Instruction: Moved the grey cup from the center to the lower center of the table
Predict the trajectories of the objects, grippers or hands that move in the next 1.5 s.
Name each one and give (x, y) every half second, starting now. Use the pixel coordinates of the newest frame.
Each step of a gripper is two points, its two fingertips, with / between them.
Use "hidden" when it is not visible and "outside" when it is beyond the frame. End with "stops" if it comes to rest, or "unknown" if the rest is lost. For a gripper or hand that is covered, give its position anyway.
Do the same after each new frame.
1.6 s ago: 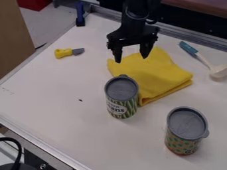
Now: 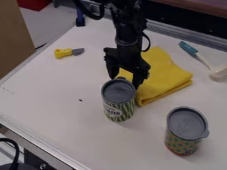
green beans can: (118, 100) (114, 106) (110, 115) (108, 124)
black robot gripper: (112, 78)/(136, 89) (111, 90)/(134, 101) (108, 102)/(131, 113) (108, 111)/(130, 123)

